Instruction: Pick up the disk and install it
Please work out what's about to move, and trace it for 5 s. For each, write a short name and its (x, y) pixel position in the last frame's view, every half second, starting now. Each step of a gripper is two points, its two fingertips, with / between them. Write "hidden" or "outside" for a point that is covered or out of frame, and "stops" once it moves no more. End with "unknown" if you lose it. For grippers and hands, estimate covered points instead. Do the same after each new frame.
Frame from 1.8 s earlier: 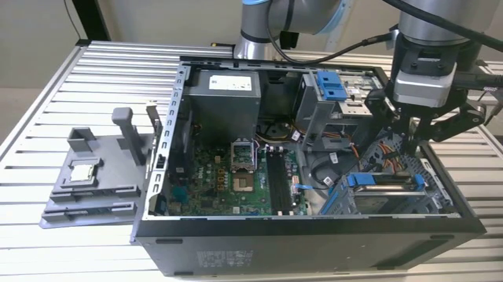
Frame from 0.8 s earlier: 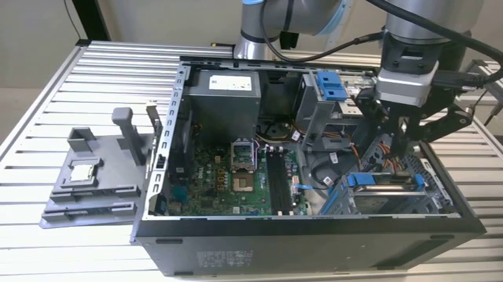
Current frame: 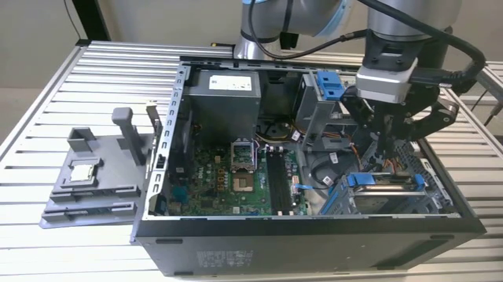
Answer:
gripper: (388, 150)/(388, 150) (383, 150)/(383, 150) (378, 150)/(378, 150) (376, 151)/(376, 151) (375, 151)/(375, 151) (374, 151)/(374, 151) (374, 151)/(374, 151) (374, 152)/(374, 152) (375, 156)/(375, 156) stops

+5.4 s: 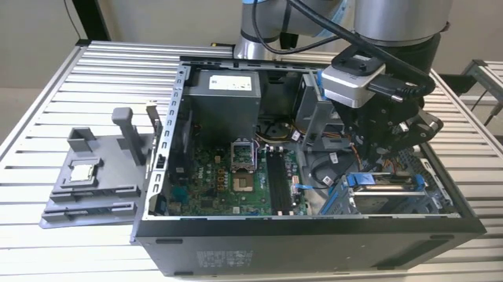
gripper: (374, 157)/(374, 157) (371, 153)/(371, 153) (368, 148)/(368, 148) (365, 141)/(365, 141) (368, 146)/(368, 146) (370, 150)/(370, 150) (371, 155)/(371, 155) (373, 159)/(373, 159) (375, 164)/(375, 164) (377, 169)/(377, 169) (378, 170)/(378, 170)

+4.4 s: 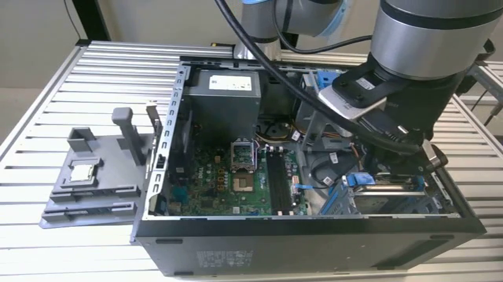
gripper: (377, 168)/(377, 168) (378, 169)/(378, 169) (378, 170)/(378, 170) (380, 174)/(380, 174) (380, 178)/(380, 178) (380, 180)/(380, 180) (381, 180)/(381, 180) (382, 180)/(382, 180) (383, 179)/(383, 179) (383, 179)/(383, 179) (380, 173)/(380, 173)

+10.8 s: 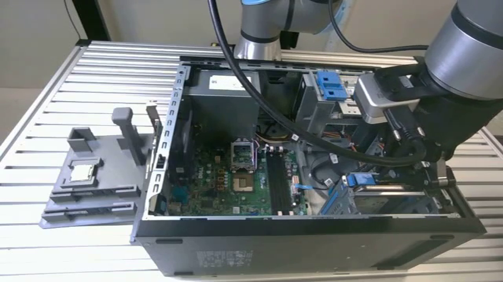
gripper: (389, 173)/(389, 173) (389, 173)/(389, 173) (389, 173)/(389, 173) (389, 173)/(389, 173) (389, 174)/(389, 174) (389, 174)/(389, 174) (388, 174)/(388, 174) (387, 176)/(387, 176) (387, 177)/(387, 177) (387, 177)/(387, 177) (380, 148)/(402, 200)

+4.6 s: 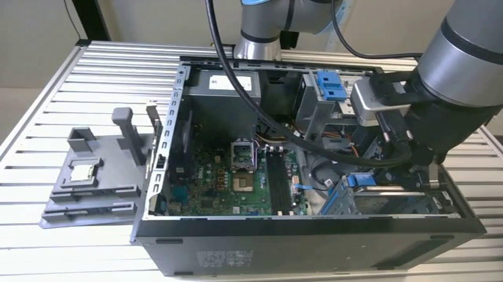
gripper: (387, 177)/(387, 177) (380, 148)/(402, 200) (380, 148)/(402, 200) (380, 148)/(402, 200) (381, 148)/(403, 200) (385, 142)/(410, 194) (389, 136)/(414, 189) (391, 134)/(417, 187) (391, 134)/(417, 187) (391, 134)/(417, 187) (394, 130)/(420, 184)

